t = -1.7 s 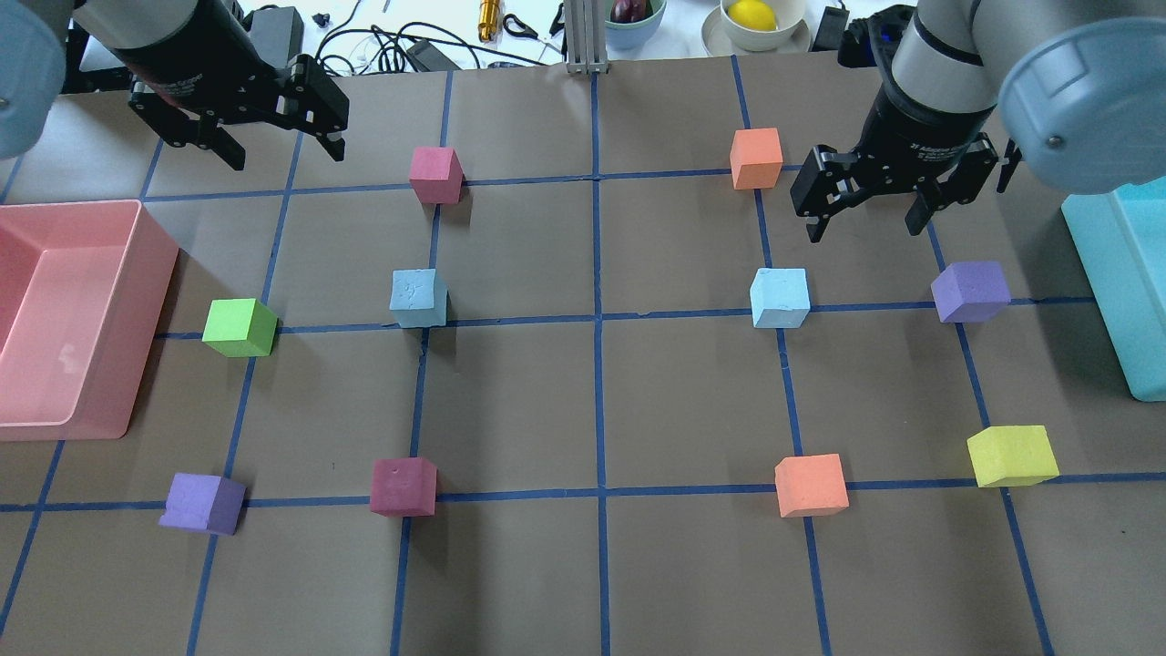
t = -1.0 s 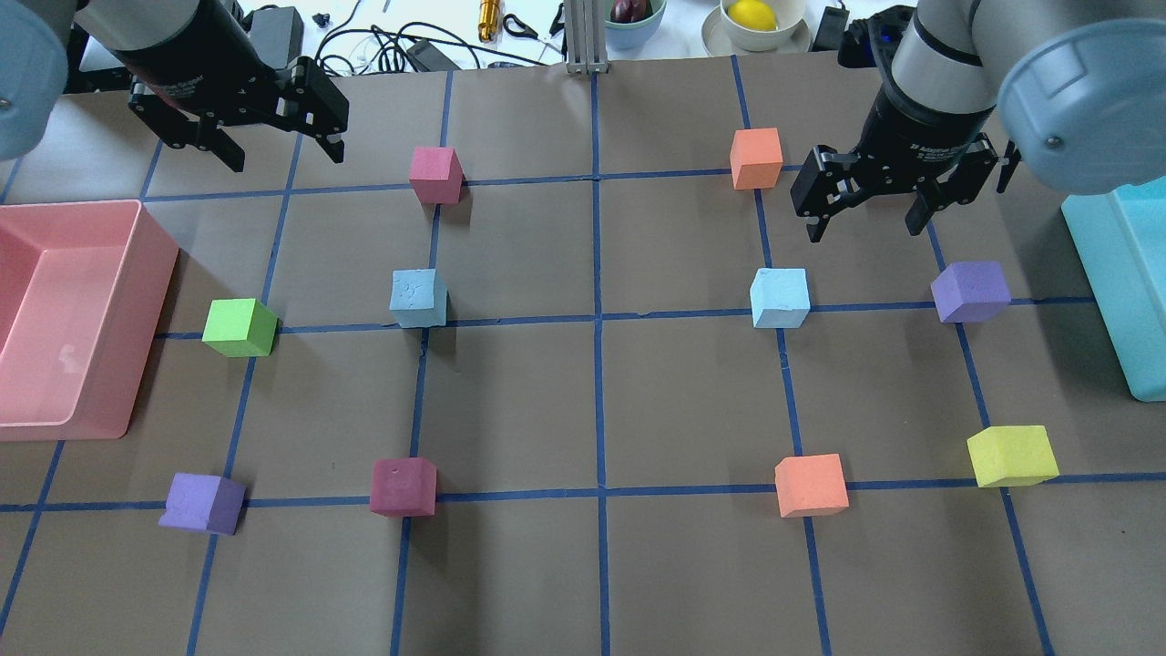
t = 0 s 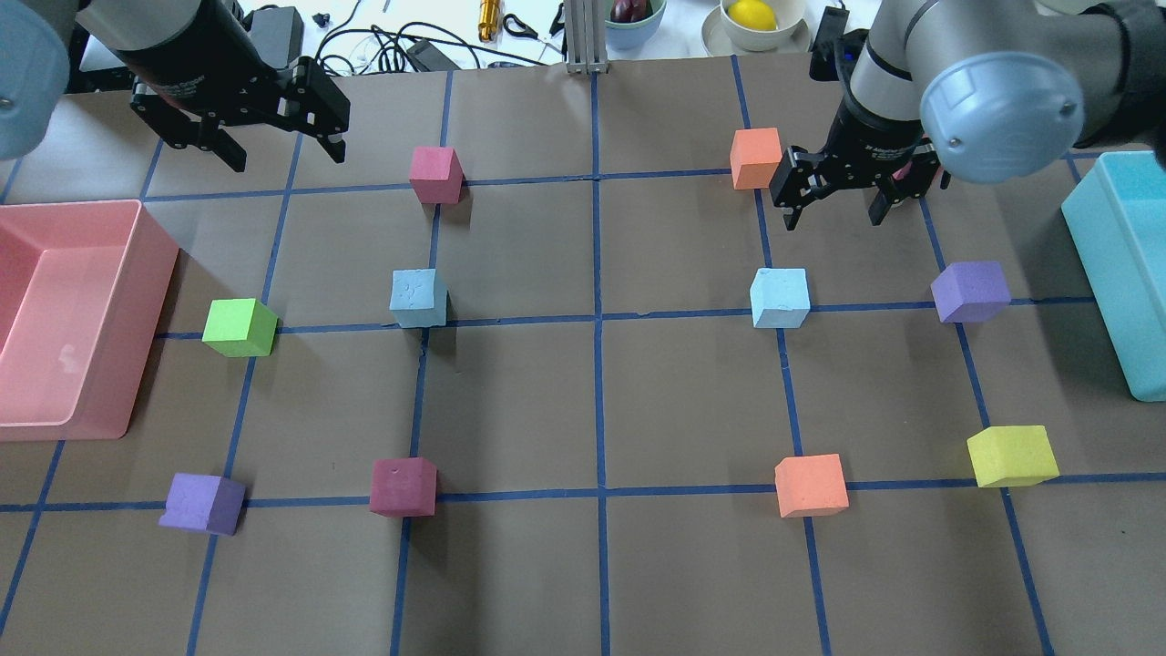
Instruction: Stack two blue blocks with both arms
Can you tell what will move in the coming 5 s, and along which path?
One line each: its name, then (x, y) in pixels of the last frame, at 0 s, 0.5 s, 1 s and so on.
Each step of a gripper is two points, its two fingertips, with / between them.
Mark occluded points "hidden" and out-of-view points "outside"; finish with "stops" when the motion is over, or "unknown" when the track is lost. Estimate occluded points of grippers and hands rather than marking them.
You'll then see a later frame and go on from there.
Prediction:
light blue block: (780, 297) (780, 297) (780, 297) (780, 296) (780, 296) (755, 282) (670, 294) (622, 308) (604, 313) stops
robot's left gripper: (248, 164)/(339, 155) (249, 164)/(340, 155) (250, 164)/(341, 155) (251, 164)/(341, 154) (251, 164)/(341, 155) (251, 165)/(342, 155) (251, 165)/(342, 155) (251, 164)/(342, 155) (251, 165)/(342, 156) (257, 179)/(346, 170) (297, 207)/(377, 192)
robot's right gripper: (792, 223)/(870, 219) (769, 251)/(838, 248) (761, 274)/(826, 275) (751, 283)/(815, 286) (760, 289)/(801, 289) (740, 270)/(778, 269) (644, 284)/(684, 285) (596, 299)/(632, 300) (584, 304)/(620, 305) (579, 302)/(623, 304) (590, 249)/(656, 255)

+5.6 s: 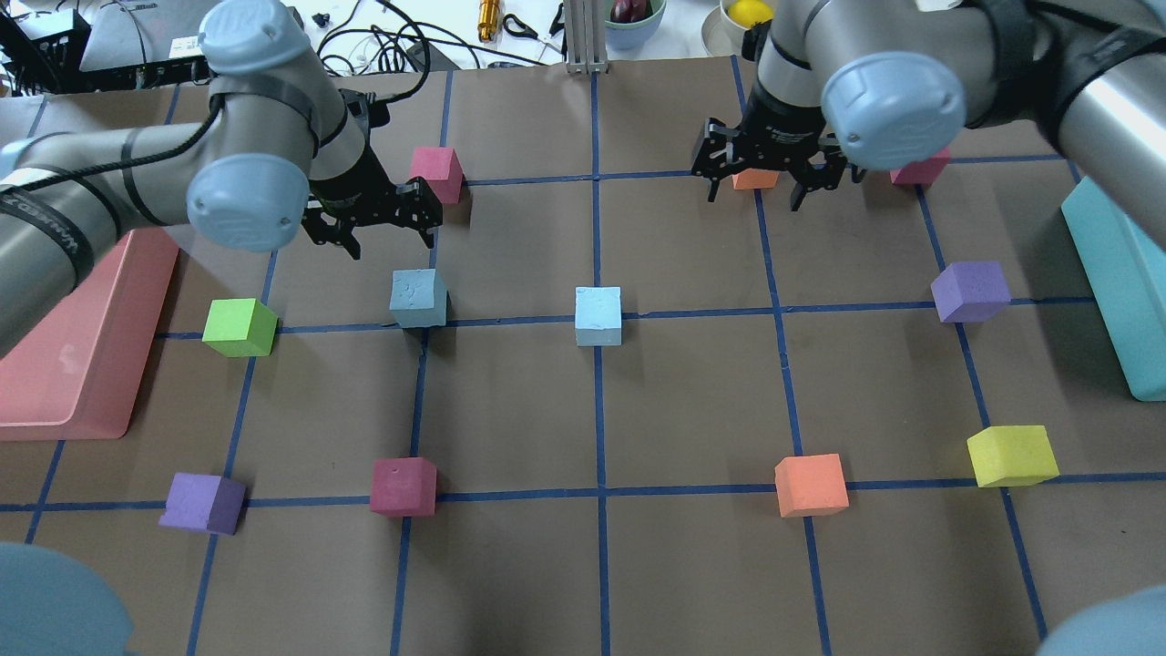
light blue block: (419, 297) (419, 297) (423, 290) (452, 273) (546, 278) (596, 289) stops
robot's left gripper: (361, 253)/(428, 242) (383, 299)/(445, 289) (392, 305)/(445, 297) (426, 268)/(463, 262) (539, 268)/(578, 263) (581, 294)/(616, 290) (583, 299)/(617, 296) (583, 304)/(617, 300) (569, 300)/(627, 294) (518, 244)/(593, 239) (342, 191)/(426, 192)
robot's right gripper: (716, 196)/(791, 205) (778, 197)/(867, 204) (791, 219)/(884, 226) (794, 225)/(888, 232) stops

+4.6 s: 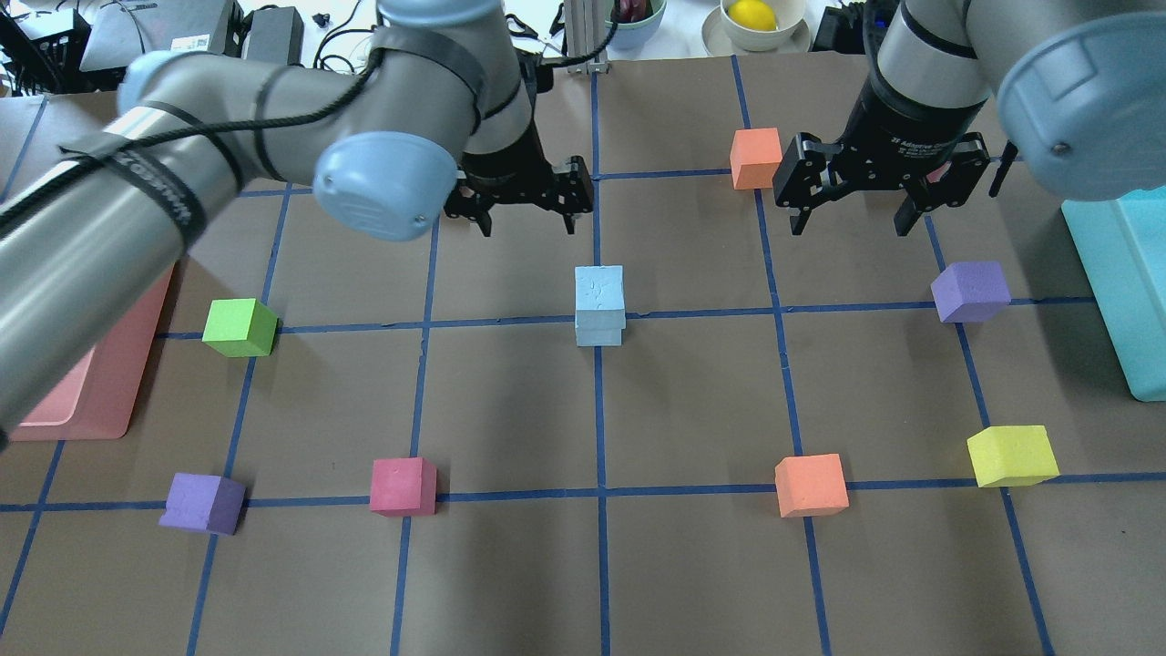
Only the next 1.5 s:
robot's left gripper: (490, 230)/(566, 226) (310, 188)/(398, 189) (240, 199)/(333, 197) (236, 198)/(329, 196)

